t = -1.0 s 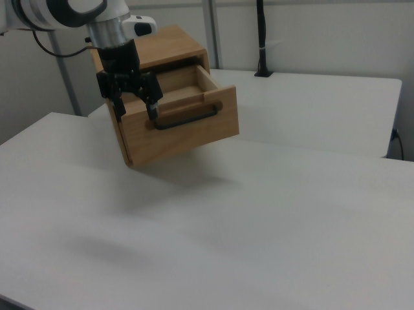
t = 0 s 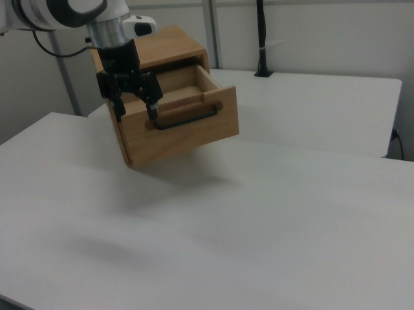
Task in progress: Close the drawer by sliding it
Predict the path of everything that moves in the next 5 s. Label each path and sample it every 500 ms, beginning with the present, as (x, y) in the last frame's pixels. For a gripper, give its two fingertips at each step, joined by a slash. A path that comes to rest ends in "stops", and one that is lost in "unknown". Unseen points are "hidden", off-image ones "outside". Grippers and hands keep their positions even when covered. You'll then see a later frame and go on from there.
wooden drawer with black handle: (175, 115) (175, 115) (175, 115) (175, 115) (174, 113) (173, 112) (170, 107) (165, 100) (162, 94) (160, 92) (158, 89)
gripper: (153, 118)/(123, 115) (165, 122)/(129, 124) (191, 132)/(158, 136) (191, 138)/(186, 139) (195, 137)/(194, 137) (189, 128)/(189, 128) (185, 122)/(184, 122) (172, 105)/(172, 105) (170, 97)/(169, 97) (164, 91)/(164, 91) (161, 87)/(161, 87)

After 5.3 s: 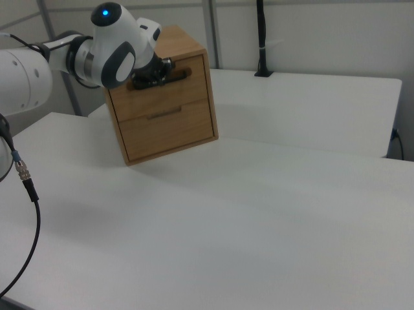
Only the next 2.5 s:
gripper: (161, 83)/(161, 83) (158, 95)/(158, 95) (143, 114)/(143, 113) (131, 122)/(130, 122) (139, 124)/(135, 124) (152, 120)/(121, 118)

